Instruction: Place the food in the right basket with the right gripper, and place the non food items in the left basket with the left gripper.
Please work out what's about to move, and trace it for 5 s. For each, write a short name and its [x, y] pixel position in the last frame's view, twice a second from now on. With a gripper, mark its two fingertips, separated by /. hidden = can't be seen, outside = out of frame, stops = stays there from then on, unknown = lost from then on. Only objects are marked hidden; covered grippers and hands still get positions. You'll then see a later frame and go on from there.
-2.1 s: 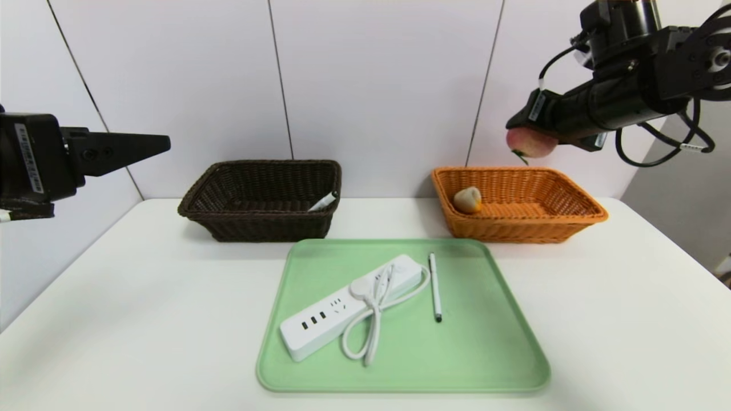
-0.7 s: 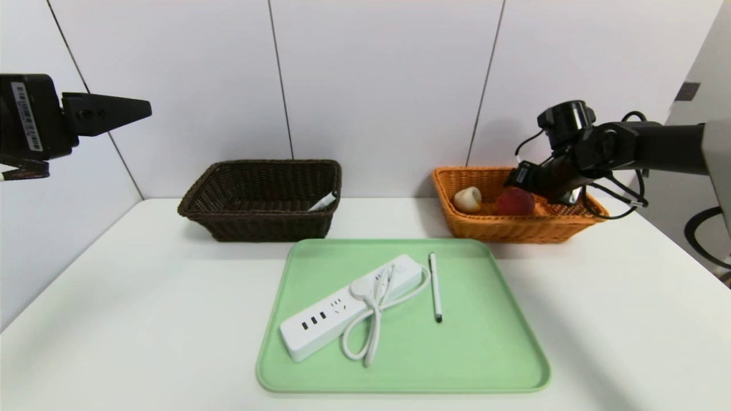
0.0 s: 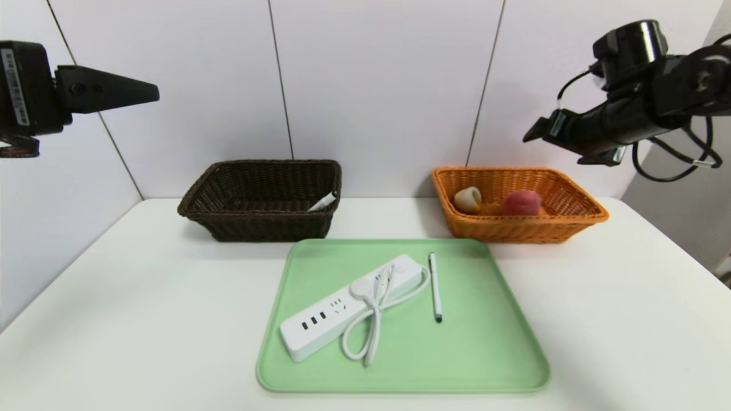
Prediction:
robot's left gripper: [63, 84]/[149, 88] [181, 157]/[250, 137] [270, 214]/[348, 205] [310, 277]/[392, 287] [354, 301]/[430, 303] [360, 312]/[433, 315] [360, 312]/[434, 318] [367, 319]/[440, 320] [370, 323]/[441, 323] [367, 324]/[435, 322] [368, 323]/[433, 320]
robot's right gripper: [533, 140]/[585, 160] [580, 125]/[647, 153] [612, 168]/[685, 200] [660, 234]/outside [664, 289]/outside [635, 283]/[706, 294] [610, 295]/[676, 288] [620, 292]/[690, 291] [627, 290]/[698, 292] stops

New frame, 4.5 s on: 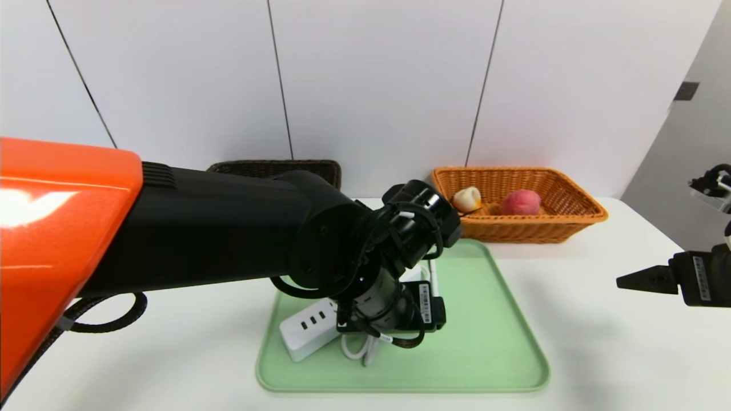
white power strip: [353, 307] [352, 305] [352, 303] [352, 303] [358, 308] [366, 314] [367, 306] [357, 271] [290, 184] [234, 128] [237, 142]
robot's left gripper: [368, 324]/[435, 322] [367, 323]/[433, 320] [369, 325]/[434, 322] [370, 326]/[434, 324] [380, 329]/[420, 328] [396, 332]/[400, 332] [399, 318]/[403, 318] [390, 285]/[395, 285] [293, 197]/[297, 198] [229, 143]/[232, 144] [226, 155]/[228, 157]
robot's right gripper: [630, 289]/[702, 292] [630, 287]/[703, 291] [635, 287]/[708, 291] [636, 286]/[709, 291] [639, 285]/[711, 289] [643, 288]/[716, 290] [649, 289]/[722, 292] stops

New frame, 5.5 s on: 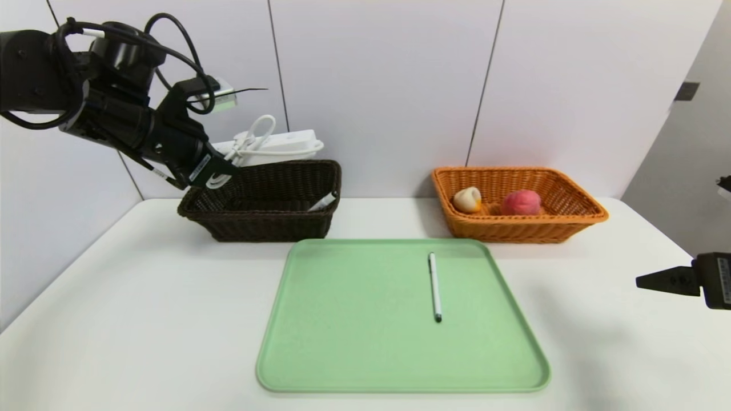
white power strip: [240, 154] [250, 163] [259, 171] [263, 176] [266, 180] [267, 184] [267, 184] [270, 188] [273, 192] stops
robot's left gripper: [235, 168]/[237, 170] [250, 173]/[251, 175] [258, 181]/[259, 182] [262, 185]/[263, 187] [264, 190]/[265, 191] [266, 194]/[267, 195] [266, 193]/[268, 195] [261, 190]/[268, 197] [256, 177]/[278, 192] [289, 151]/[331, 156] [352, 184]/[413, 181]

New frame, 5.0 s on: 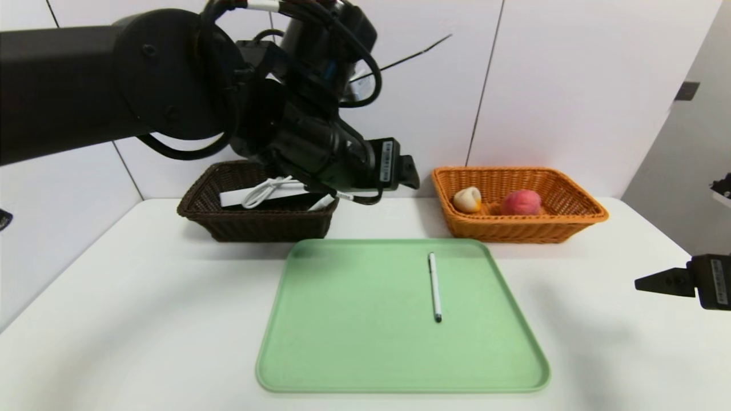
robot's left gripper: [352, 184]/[413, 181] [383, 219]/[451, 228] [394, 251]/[460, 270] [397, 270]/[460, 282] [405, 276]/[465, 285] [407, 281]/[465, 291] [406, 280]/[462, 290] [411, 282]/[457, 291] [421, 287]/[440, 290] [423, 285]/[427, 286] [421, 276]/[425, 276]
robot's right gripper: [650, 291]/[725, 296] [629, 243]/[699, 240] [627, 262]/[697, 257] [631, 273]/[702, 268] [631, 275]/[703, 270] [633, 277]/[704, 272] stops

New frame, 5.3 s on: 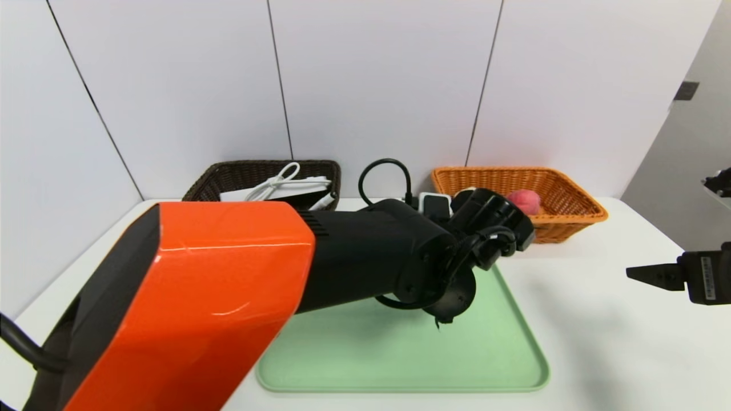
white pen: hidden hidden [285, 162] [237, 164] [240, 174] [238, 181] [232, 190] [226, 199] stops
robot's left gripper: [421, 267]/[425, 268] [387, 210]/[391, 211] [280, 151]/[284, 150] [240, 166]/[244, 165] [243, 178]/[246, 176] [245, 181]/[248, 179] [246, 188]/[250, 186] [236, 196]/[261, 180] [211, 161]/[251, 139] [196, 148]/[251, 145] [98, 177]/[174, 201]
robot's right gripper: [640, 278]/[712, 274] [640, 279]/[712, 275] [638, 286]/[710, 282] [641, 289]/[715, 285] [639, 292]/[712, 287] [637, 292]/[710, 286] [637, 294]/[709, 289] [636, 297]/[709, 292] [635, 295]/[707, 288] [626, 266]/[698, 258] [654, 226]/[728, 210]

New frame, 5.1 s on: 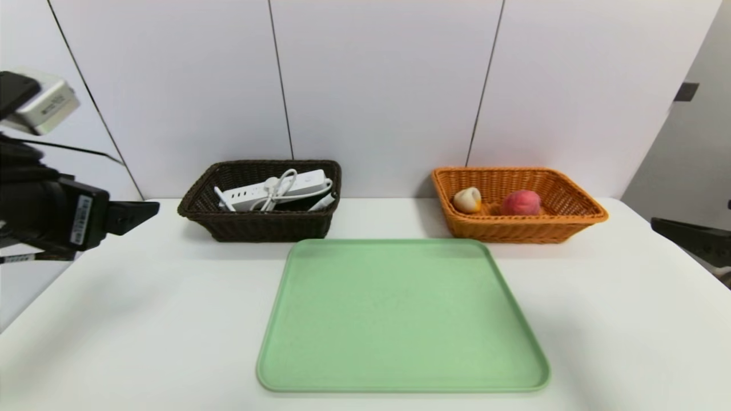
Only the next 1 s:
robot's left gripper: [74, 181]/[157, 204] outside/[35, 287] outside
robot's right gripper: [664, 227]/outside outside outside

